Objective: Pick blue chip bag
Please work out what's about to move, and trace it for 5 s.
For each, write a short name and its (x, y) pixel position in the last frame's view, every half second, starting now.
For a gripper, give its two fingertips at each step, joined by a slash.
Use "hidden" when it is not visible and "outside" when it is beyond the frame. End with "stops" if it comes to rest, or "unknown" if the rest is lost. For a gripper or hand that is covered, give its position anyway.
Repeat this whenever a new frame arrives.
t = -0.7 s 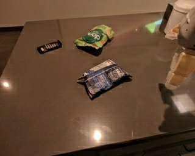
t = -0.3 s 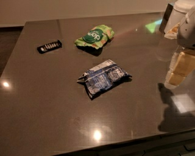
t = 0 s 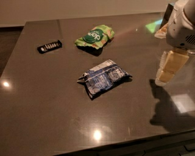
blue chip bag: (103, 78) (103, 78) (103, 78) (103, 78) (103, 78) (103, 78) (103, 78) (103, 78) (104, 77) (104, 71) (103, 59)
robot gripper: (159, 83)/(156, 36) (146, 78)/(140, 35) (137, 77)/(128, 37) (131, 78)/(118, 41) (126, 82)/(112, 47) (123, 86)/(107, 53) (117, 85)/(105, 59) (112, 80)/(105, 66) (111, 73)/(107, 65) (113, 65)/(110, 58) (114, 53)/(111, 45)

